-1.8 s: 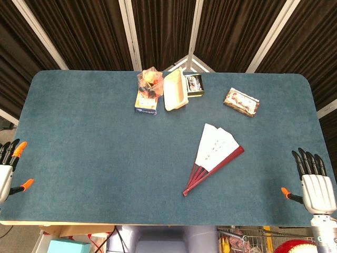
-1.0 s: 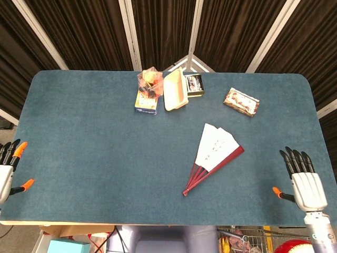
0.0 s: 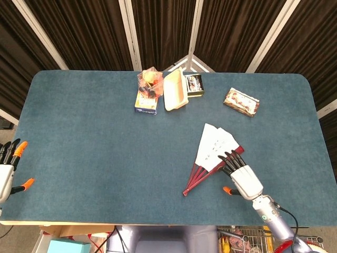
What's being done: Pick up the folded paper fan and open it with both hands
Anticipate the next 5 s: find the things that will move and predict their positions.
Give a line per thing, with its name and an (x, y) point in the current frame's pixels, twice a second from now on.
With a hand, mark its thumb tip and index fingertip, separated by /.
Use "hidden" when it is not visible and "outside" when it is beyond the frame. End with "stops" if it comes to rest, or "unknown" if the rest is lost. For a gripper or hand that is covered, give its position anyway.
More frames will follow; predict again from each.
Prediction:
white paper fan with red ribs: (215, 153) (215, 153) (215, 153) (216, 153) (216, 155) (212, 152) (196, 138) (182, 130) (172, 131) (161, 131) (154, 132)
left robot hand: (34, 179)/(27, 142) (34, 179)/(27, 141) (34, 178)/(27, 141) (34, 178)/(27, 141) (34, 178)/(27, 141) (35, 177)/(27, 140) (38, 166)/(31, 128) (68, 142)/(66, 104) (105, 136)/(108, 106) (120, 134)/(123, 109) (135, 137)/(137, 115)
right robot hand: (224, 188)/(219, 169) (216, 185)/(213, 169) (209, 182)/(207, 169) (204, 180)/(202, 170) (201, 180)/(199, 173) (195, 170)/(194, 164) (193, 138)/(194, 133) (178, 127)/(179, 122) (170, 129)/(172, 124) (160, 129)/(161, 125) (153, 130)/(154, 125)

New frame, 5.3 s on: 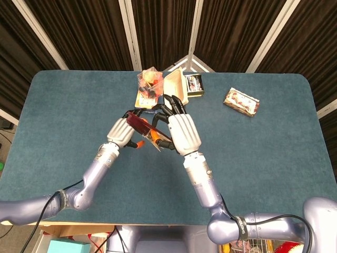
white paper fan with red ribs: (153, 133) (155, 135) (162, 130) (174, 124) (182, 127) (187, 128) (191, 130) (197, 138) (210, 147) (210, 156) (207, 158)
left robot hand: (144, 142)/(146, 121) (147, 143)/(150, 129) (129, 132)/(130, 125) (105, 125)/(106, 121) (102, 124)/(102, 119) (109, 126)/(109, 121) (115, 129)/(116, 124) (112, 141)/(114, 134) (106, 150)/(110, 132) (99, 155)/(104, 129) (85, 159)/(90, 127)
right robot hand: (152, 130)/(153, 126) (152, 130)/(153, 126) (171, 125)/(173, 121) (200, 123)/(201, 119) (214, 130)/(215, 125) (221, 134)/(221, 130) (228, 139)/(228, 135) (231, 153)/(229, 146) (236, 166)/(227, 147) (240, 181)/(226, 153) (248, 191)/(233, 160)

